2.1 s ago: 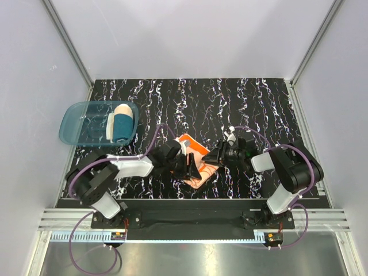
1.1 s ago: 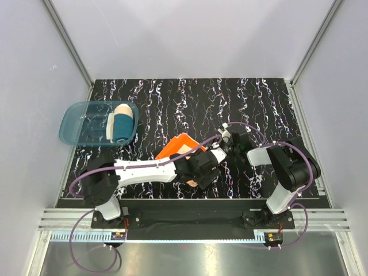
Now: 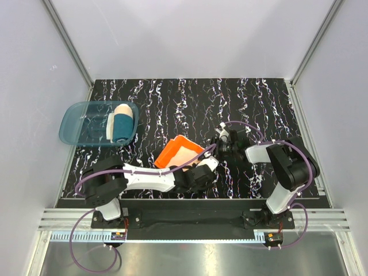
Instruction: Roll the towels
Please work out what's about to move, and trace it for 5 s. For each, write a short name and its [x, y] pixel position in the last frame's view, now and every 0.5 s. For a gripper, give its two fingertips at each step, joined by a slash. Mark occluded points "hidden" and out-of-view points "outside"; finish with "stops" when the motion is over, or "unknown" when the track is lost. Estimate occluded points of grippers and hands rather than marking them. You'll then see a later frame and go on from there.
orange patterned towel: [185, 158] [189, 160] [190, 162] [190, 164] [190, 164] [190, 164] [189, 165] [188, 166] [187, 167] [184, 169] [181, 172]
robot's left gripper: [195, 180]/[197, 182] [198, 182]/[200, 183] [200, 182]/[202, 183] [201, 183]/[204, 183] [201, 183]/[205, 184] [191, 178]/[204, 186] [200, 178]/[211, 191] [206, 183]/[211, 189] [207, 186]/[208, 187] [200, 187]/[202, 187] [194, 187]/[195, 187]
robot's right gripper: [199, 159]/[202, 161] [200, 147]/[211, 151] [211, 152]/[223, 157] [207, 163]/[218, 170] [205, 164]/[208, 166] [210, 166]/[214, 168] [209, 169]/[214, 170] [209, 169]/[214, 170] [205, 167]/[218, 170] [212, 149]/[228, 154] [205, 162]/[218, 167]

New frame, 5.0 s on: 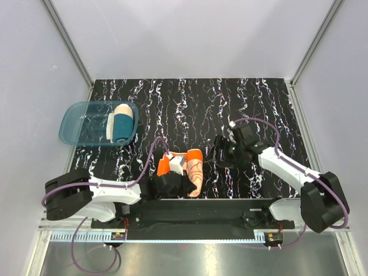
orange patterned towel: [181, 172] [180, 172] [179, 172] [179, 169] [193, 159] [196, 159] [198, 159] [199, 159] [200, 159] [201, 158] [204, 159]
robot's left gripper: [194, 187]/[195, 187] [193, 186]/[194, 186] [189, 186]/[190, 186] [189, 183]/[199, 183] [180, 163]/[196, 168] [200, 169]/[215, 179] [201, 172]/[213, 181] [206, 175]/[209, 177] [203, 175]/[206, 177] [201, 174]/[204, 175] [202, 174]/[205, 174]
robot's right gripper: [205, 160]/[219, 165] [194, 171]/[204, 175] [188, 172]/[195, 176] [191, 172]/[192, 172] [210, 162]/[212, 162] [212, 163]/[213, 163] [211, 163]/[213, 163] [205, 163]/[220, 167] [218, 134]/[234, 143] [215, 149]/[229, 159] [210, 154]/[220, 163]

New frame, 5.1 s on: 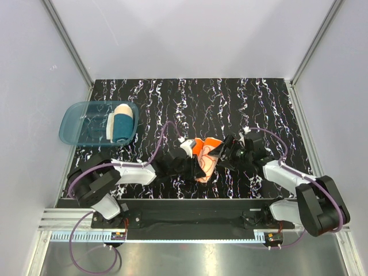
orange patterned towel: [204, 159] [205, 160] [206, 160] [205, 160] [203, 160] [201, 159] [201, 159] [201, 157] [203, 156] [203, 154] [201, 150]
robot's left gripper: [203, 175]/[205, 175] [203, 175]/[205, 175] [198, 176]/[205, 176] [189, 169]/[202, 174] [199, 167]/[211, 179] [201, 170]/[212, 183] [201, 172]/[209, 179] [202, 171]/[206, 175] [201, 167]/[205, 170] [198, 161]/[202, 162] [196, 158]/[198, 158]
robot's right gripper: [209, 154]/[219, 163] [209, 157]/[216, 164] [210, 160]/[213, 163] [212, 162]/[215, 164] [210, 163]/[213, 165] [210, 163]/[213, 165] [210, 164]/[213, 166] [207, 163]/[221, 171] [226, 138]/[239, 150] [220, 146]/[230, 157] [216, 147]/[224, 157]

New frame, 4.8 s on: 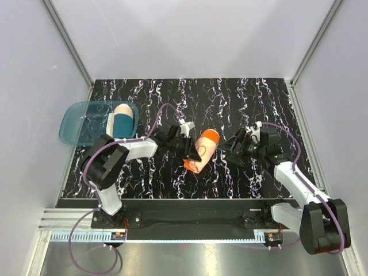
orange patterned towel: [202, 151] [200, 148] [199, 148] [198, 147] [196, 147] [199, 146] [203, 143] [204, 144] [202, 140] [203, 138] [203, 137]
robot's left gripper: [197, 160]/[200, 160] [193, 157]/[196, 156] [193, 157]/[195, 156] [193, 157]/[195, 155] [193, 157]/[195, 155] [185, 159]/[194, 155] [185, 148]/[195, 145] [187, 139]/[196, 138] [191, 141]/[200, 140] [196, 140]/[202, 140] [200, 141]/[202, 141]
robot's right gripper: [218, 147]/[226, 158] [211, 150]/[220, 158] [203, 147]/[213, 152] [197, 144]/[206, 149] [196, 144]/[199, 146] [197, 145]/[200, 147] [203, 140]/[206, 141] [203, 142]/[207, 143] [200, 138]/[204, 139] [201, 135]/[205, 137] [201, 134]/[204, 135]

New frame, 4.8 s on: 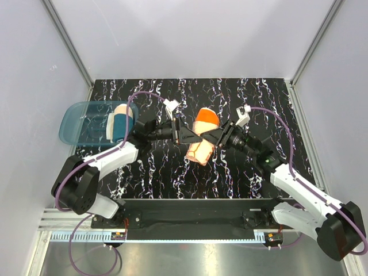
orange patterned towel: [202, 136] [203, 137] [200, 140] [171, 119] [119, 106] [105, 108] [104, 113] [103, 118] [98, 122] [110, 121] [111, 120]
translucent blue bin: [99, 124] [99, 124] [99, 124] [99, 124] [99, 124] [99, 124] [99, 124] [99, 124] [99, 124] [106, 120] [108, 120]
teal and cream rolled towel: [121, 123] [121, 123] [121, 123] [121, 123] [121, 123] [121, 123] [121, 123] [121, 123] [122, 123] [130, 120] [131, 120]
robot's left gripper: [197, 139]/[202, 140] [201, 141]/[201, 141] [198, 145]/[199, 145] [170, 128]/[172, 127] [113, 109]/[116, 107] [86, 118]/[89, 116] [95, 118]/[98, 116] [101, 123]/[103, 121] [93, 125]/[96, 124] [108, 127]/[111, 126] [110, 126]/[112, 124]
robot's right gripper: [201, 134]/[204, 135] [202, 135]/[205, 136] [205, 128]/[214, 130] [208, 124]/[220, 127] [205, 128]/[218, 131] [198, 135]/[210, 138] [200, 140]/[211, 142] [203, 140]/[215, 141] [202, 141]/[214, 142] [203, 143]/[215, 143] [204, 144]/[216, 144]

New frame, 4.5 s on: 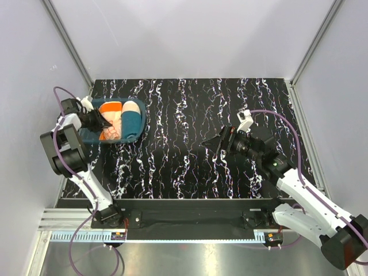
robot's left gripper: [109, 127]/[111, 125] [110, 126]/[112, 124] [103, 127]/[111, 117] [93, 119]/[102, 107] [79, 98]/[90, 87] [115, 95]/[136, 93] [125, 129]/[147, 133] [130, 145]/[150, 150] [116, 144]/[135, 144] [106, 135]/[126, 133] [109, 137]/[128, 135]
robot's right gripper: [203, 143]/[215, 143] [204, 144]/[216, 144] [206, 144]/[218, 145] [208, 145]/[220, 146] [208, 146]/[221, 147] [207, 138]/[222, 138] [189, 144]/[211, 137] [190, 145]/[212, 139] [186, 148]/[207, 142] [184, 153]/[204, 145] [173, 150]/[192, 143]

